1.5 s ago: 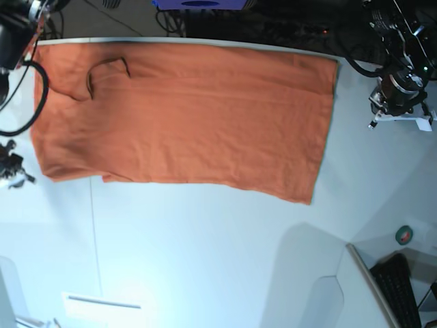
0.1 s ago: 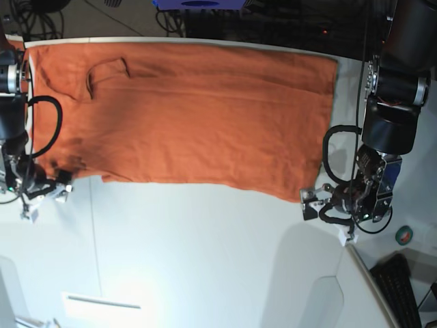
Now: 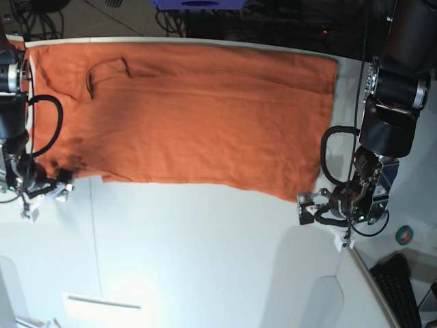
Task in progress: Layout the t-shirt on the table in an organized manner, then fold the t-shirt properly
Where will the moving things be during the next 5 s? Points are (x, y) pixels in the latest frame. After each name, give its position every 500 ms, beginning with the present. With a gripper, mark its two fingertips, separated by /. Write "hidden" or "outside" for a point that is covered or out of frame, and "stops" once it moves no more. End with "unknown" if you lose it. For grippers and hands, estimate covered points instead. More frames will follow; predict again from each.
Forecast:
orange t-shirt: (185, 117) (186, 118) (186, 118) (187, 119) (184, 118) (184, 118) (184, 119) (185, 119) (182, 111) (180, 103) (180, 99)
robot's left gripper: (340, 200)/(302, 206) (330, 190)/(293, 194) (322, 194)/(285, 199) (305, 195)/(303, 195) (296, 189)/(295, 189) (308, 192)/(306, 192) (302, 203)/(300, 203) (298, 194)/(296, 194) (302, 169)/(300, 169) (303, 148)/(301, 147) (320, 146)/(318, 146)
robot's right gripper: (65, 190)/(41, 181) (66, 188)/(42, 179) (66, 188)/(42, 179) (54, 182)/(52, 181) (44, 191)/(43, 190) (45, 188)/(44, 188) (48, 191)/(46, 191) (48, 190)/(46, 190) (47, 181)/(46, 181) (45, 171)/(43, 171) (37, 158)/(36, 158)

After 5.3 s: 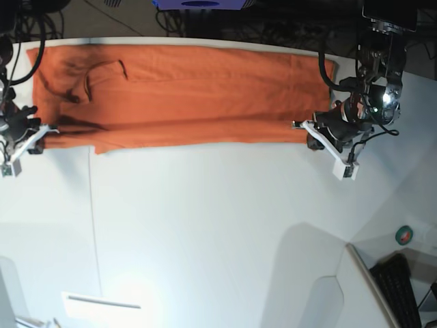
robot's left gripper: (313, 143)/(311, 143) (314, 124)/(312, 124) (313, 124)/(311, 124) (313, 117)/(311, 117) (313, 117)/(311, 117) (313, 117)/(311, 117) (312, 117)/(311, 117) (313, 118)/(303, 116) (328, 113)/(289, 106) (298, 107)/(297, 107) (341, 116)/(341, 116)
robot's right gripper: (38, 155)/(37, 155) (43, 131)/(42, 131) (48, 147)/(29, 146) (59, 131)/(41, 129) (64, 115)/(44, 116) (98, 135)/(98, 135) (100, 103)/(100, 103) (94, 115)/(93, 115) (93, 143)/(93, 143) (92, 123)/(92, 123) (65, 111)/(65, 111)

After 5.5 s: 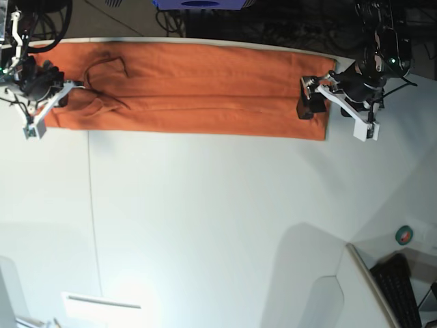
orange t-shirt: (179, 90) (179, 90) (179, 90) (179, 91) (200, 94) (199, 95) (174, 94) (169, 93) stops
robot's left gripper: (343, 113)/(304, 116) (340, 98)/(311, 100) (332, 104)/(305, 108) (315, 105)/(312, 105) (348, 107)/(346, 107) (307, 120)/(305, 119) (226, 120)/(223, 119) (210, 107)/(207, 106) (207, 107)/(204, 106) (200, 115)/(197, 114) (199, 113)/(197, 112)

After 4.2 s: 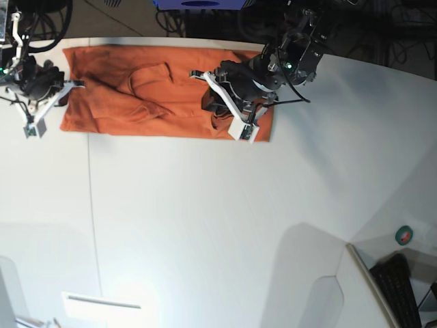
robot's left gripper: (207, 107)/(204, 106) (199, 115)/(196, 114) (200, 113)/(197, 112) (202, 112)/(195, 110) (211, 115)/(178, 107) (194, 136)/(160, 127) (243, 123)/(243, 123) (199, 123)/(198, 123) (234, 142)/(234, 142) (348, 105)/(348, 105) (309, 94)/(309, 94)
robot's right gripper: (63, 106)/(63, 106) (63, 106)/(63, 106) (63, 106)/(63, 106) (63, 106)/(63, 106) (63, 106)/(63, 106) (65, 106)/(64, 106) (68, 109)/(68, 109) (71, 110)/(71, 110) (71, 110)/(70, 110) (102, 122)/(77, 117) (73, 111)/(50, 105)

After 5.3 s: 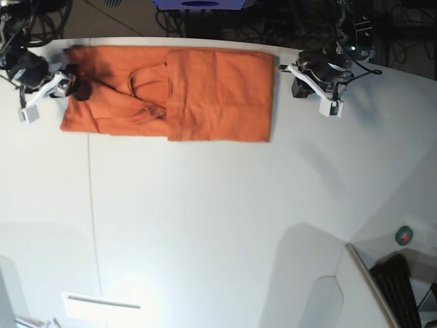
orange t-shirt: (169, 93) (169, 93) (159, 100) (155, 108) (154, 115) (164, 116) (170, 117) stops
robot's left gripper: (297, 95)/(297, 95) (274, 101)/(274, 101) (264, 112)/(264, 112) (223, 126)/(223, 126) (224, 128)/(223, 128) (224, 128)/(224, 128) (225, 128)/(225, 128) (226, 128)/(225, 128) (226, 128)/(226, 128) (226, 128)/(226, 128) (271, 124)/(271, 124)
robot's right gripper: (83, 100)/(63, 95) (100, 96)/(84, 94) (92, 104)/(91, 104) (72, 124)/(70, 124) (95, 136)/(93, 137) (145, 134)/(142, 135) (171, 136)/(169, 137) (179, 131)/(177, 133) (183, 149)/(181, 150) (180, 141)/(177, 143) (187, 136)/(177, 140)

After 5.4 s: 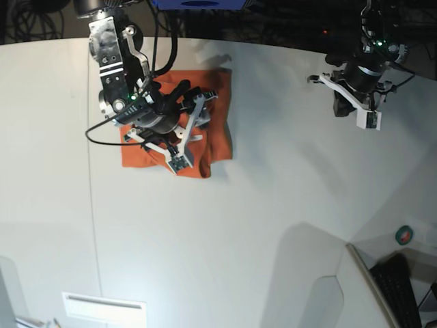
robot's left gripper: (338, 113)/(338, 113) (386, 109)/(386, 110) (397, 97)/(397, 97) (396, 97)/(396, 97) (396, 97)/(396, 97) (396, 98)/(396, 98) (396, 98)/(396, 98) (394, 97)/(394, 97) (343, 110)/(343, 110) (285, 127)/(253, 126) (251, 129)/(221, 131)
robot's right gripper: (205, 130)/(179, 140) (212, 145)/(205, 150) (244, 106)/(213, 123) (223, 104)/(202, 114) (216, 104)/(216, 105) (219, 90)/(219, 90) (217, 84)/(217, 84) (225, 80)/(224, 81) (191, 127)/(190, 127) (157, 123)/(157, 123) (110, 129)/(109, 129)

